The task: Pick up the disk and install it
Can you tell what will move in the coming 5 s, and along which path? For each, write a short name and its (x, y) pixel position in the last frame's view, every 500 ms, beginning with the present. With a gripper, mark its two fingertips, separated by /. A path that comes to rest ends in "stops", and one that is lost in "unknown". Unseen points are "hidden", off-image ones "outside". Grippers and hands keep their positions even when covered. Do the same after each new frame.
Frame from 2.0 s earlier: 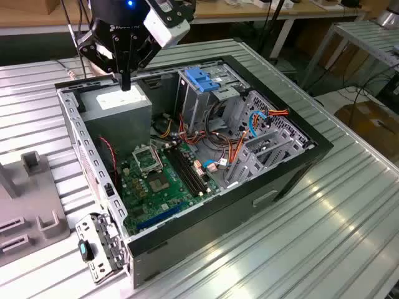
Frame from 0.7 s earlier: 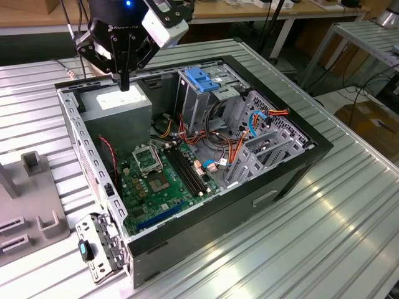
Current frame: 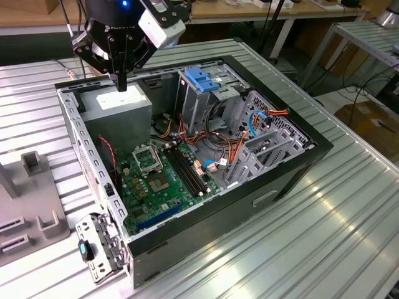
gripper: (123, 90)/(122, 90) (121, 90)/(121, 91) (119, 91)/(119, 91) (118, 91)/(117, 91) (116, 92)/(115, 92) (114, 92)/(114, 92) (113, 92)/(113, 92) (112, 93)/(111, 93) (110, 93)/(110, 93) (109, 93)/(108, 93) (106, 94)/(106, 94)

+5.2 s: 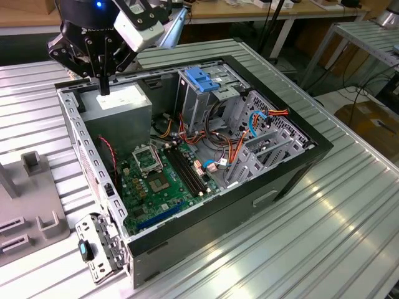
gripper: (106, 94)/(105, 94) (104, 95)/(103, 95) (102, 95)/(101, 95) (99, 95)/(99, 95) (95, 96)/(95, 96) (92, 97)/(91, 97) (88, 98)/(88, 98) (88, 98)/(88, 98) (88, 98)/(87, 98) (81, 99)/(81, 100) (70, 102)/(70, 102)

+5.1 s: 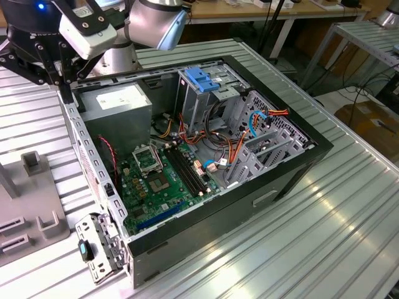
gripper: (69, 103)/(68, 103) (66, 103)/(65, 103) (66, 103)/(65, 103) (65, 103)/(65, 103) (60, 104)/(60, 105) (54, 106)/(54, 106) (53, 106)/(52, 106) (52, 106)/(51, 106) (51, 106)/(51, 107) (45, 108)/(45, 108) (43, 108)/(42, 108)

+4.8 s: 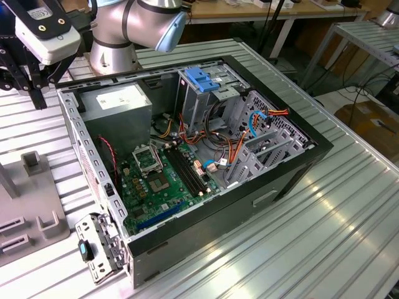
gripper: (43, 108)/(43, 108) (43, 108)/(42, 108) (37, 109)/(37, 109) (30, 110)/(30, 110) (29, 110)/(29, 110) (29, 110)/(29, 110) (28, 111)/(27, 111) (24, 112)/(23, 112) (22, 112)/(21, 112) stops

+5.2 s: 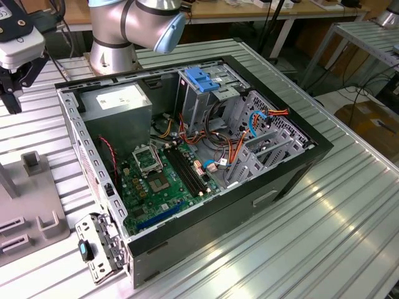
gripper: (18, 113)/(18, 113) (15, 114)/(15, 114) (11, 115)/(10, 115) (3, 117)/(2, 117) (0, 117)/outside outside outside outside outside outside outside

